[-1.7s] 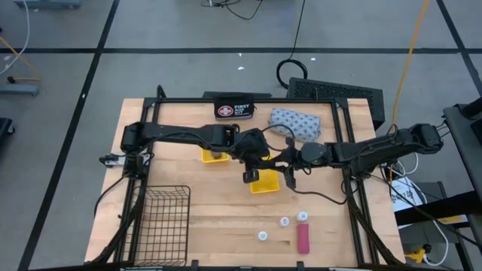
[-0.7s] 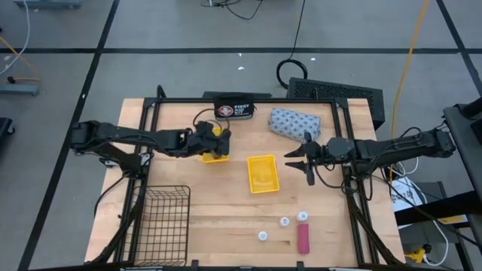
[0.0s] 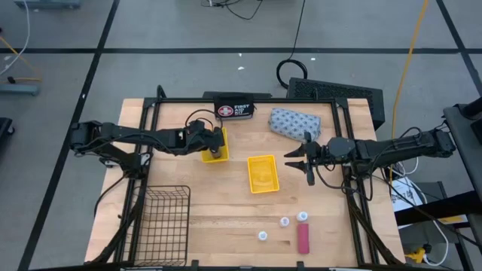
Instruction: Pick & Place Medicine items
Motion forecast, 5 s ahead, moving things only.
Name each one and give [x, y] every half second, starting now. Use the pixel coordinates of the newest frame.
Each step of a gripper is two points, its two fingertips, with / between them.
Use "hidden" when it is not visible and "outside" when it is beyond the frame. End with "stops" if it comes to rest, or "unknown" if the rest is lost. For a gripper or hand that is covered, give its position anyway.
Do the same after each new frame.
brown bandage roll: [215, 148] [215, 148] [216, 148] [216, 148] [216, 148] [215, 148] [215, 148] hidden [206, 147] stops
robot's left gripper: [215, 137]/[217, 137] [214, 139]/[219, 138] [219, 142]/[229, 141] [223, 145]/[233, 146] [226, 148]/[236, 149] [226, 148]/[236, 149] [227, 149]/[236, 150] [222, 151]/[233, 152] [220, 150]/[230, 151] [224, 143]/[232, 147] [233, 146]/[234, 160]
robot's right gripper: [285, 162]/[285, 156] [285, 162]/[285, 156] [285, 162]/[285, 156] [285, 162]/[285, 156] [285, 162]/[285, 156] [285, 162]/[285, 156] [285, 162]/[285, 156] [285, 162]/[285, 156] [285, 162]/[285, 156] [286, 164]/[286, 158] [312, 206]/[306, 200]

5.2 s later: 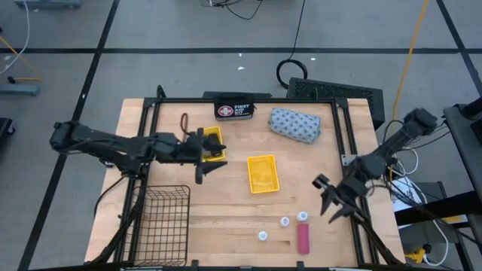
pink bandage roll: [303, 239] [303, 239] [303, 239] [302, 240] [299, 242] [293, 244] [282, 183] [269, 160] [262, 157] stops
robot's left gripper: [227, 148]/[228, 163] [214, 148]/[214, 160] [214, 148]/[214, 159] [213, 146]/[214, 157] [213, 146]/[214, 157] [213, 145]/[214, 157] [213, 145]/[214, 157] [220, 143]/[224, 156] [249, 146]/[250, 162] [257, 151]/[258, 166] [252, 152]/[254, 160]
robot's right gripper: [330, 222]/[323, 216] [304, 256]/[295, 244] [305, 248]/[295, 235] [312, 236]/[302, 228] [306, 233]/[301, 229] [298, 237]/[296, 234] [285, 184]/[286, 180] [276, 163]/[277, 160] [266, 160]/[266, 157] stops

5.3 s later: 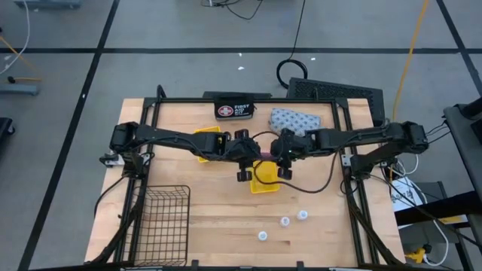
pink bandage roll: [263, 157] [261, 151] [249, 148] [249, 148] [250, 157] [249, 159] [251, 160] [252, 160] [253, 159] [253, 156] [231, 139]
robot's left gripper: [252, 154]/[253, 158] [255, 150]/[256, 154] [246, 148]/[246, 152] [246, 150]/[246, 154] [246, 161]/[246, 165] [245, 160]/[245, 166] [226, 143]/[230, 158] [249, 154]/[249, 170] [251, 157]/[251, 168] [251, 158]/[251, 164] [231, 144]/[233, 148]
robot's right gripper: [272, 160]/[273, 154] [284, 153]/[286, 146] [268, 156]/[269, 147] [259, 154]/[260, 142] [259, 159]/[259, 149] [259, 158]/[259, 156] [259, 160]/[259, 158] [259, 160]/[259, 158] [259, 161]/[259, 159] [259, 160]/[259, 157] [268, 159]/[268, 149]

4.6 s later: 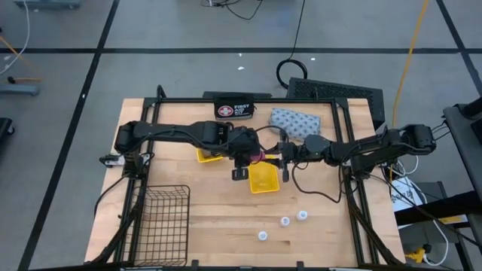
pink bandage roll: [253, 156] [225, 135] [215, 140] [206, 145] [210, 142] stops
robot's left gripper: [250, 154]/[250, 160] [224, 141]/[226, 144] [199, 151]/[205, 150] [205, 140]/[210, 139] [202, 137]/[211, 136] [205, 141]/[214, 144] [204, 143]/[204, 156] [194, 144]/[194, 156] [188, 141]/[188, 153] [190, 138]/[192, 148] [190, 139]/[192, 149]
robot's right gripper: [259, 158]/[259, 154] [271, 159]/[270, 150] [272, 159]/[271, 151] [272, 159]/[271, 151] [272, 159]/[271, 152] [273, 160]/[273, 153] [275, 158]/[275, 151] [274, 153]/[275, 146] [277, 140]/[280, 133] [292, 123]/[298, 109] [292, 129]/[296, 117]

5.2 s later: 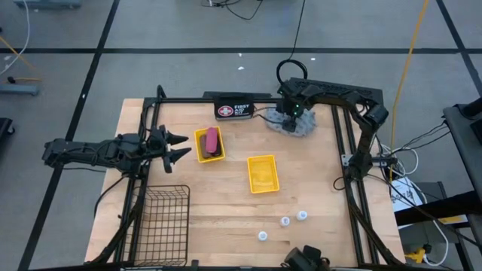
blue patterned cloth: [291, 121] [290, 119] [288, 116] [286, 113] [275, 110] [263, 117] [255, 131] [249, 146] [247, 159] [248, 171] [258, 181]
robot's left gripper: [190, 139]/[192, 149] [190, 138]/[192, 149] [190, 139]/[192, 148] [189, 138]/[192, 148] [195, 137]/[198, 146] [210, 135]/[213, 148] [232, 136]/[235, 155] [235, 127]/[240, 145] [239, 138]/[240, 158] [239, 143]/[238, 165] [253, 155]/[248, 174]
robot's right gripper: [293, 134]/[297, 122] [294, 130]/[295, 127] [291, 126]/[291, 124] [287, 109]/[287, 107] [280, 104]/[280, 102] [270, 110]/[270, 107] [256, 122]/[256, 120] [253, 141]/[251, 139] [251, 166]/[249, 164] [254, 177]/[252, 175] [262, 182]/[259, 181]

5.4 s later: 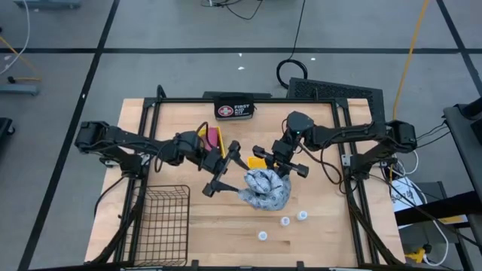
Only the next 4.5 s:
blue patterned cloth: [266, 189] [270, 182] [274, 175] [272, 173] [263, 167] [259, 168] [262, 176] [265, 185] stops
robot's left gripper: [252, 173]/[241, 192] [249, 167]/[238, 186] [242, 150]/[236, 167] [243, 154]/[236, 174] [248, 161]/[241, 188] [253, 154]/[250, 181] [254, 156]/[249, 181] [254, 163]/[246, 188] [258, 171]/[248, 194] [255, 177]/[249, 189]
robot's right gripper: [268, 185]/[266, 184] [271, 184]/[268, 183] [279, 169]/[276, 168] [279, 169]/[277, 168] [264, 155]/[262, 153] [263, 168]/[261, 166] [274, 179]/[272, 178] [268, 180]/[266, 178] [265, 177]/[262, 176] [264, 177]/[262, 176]

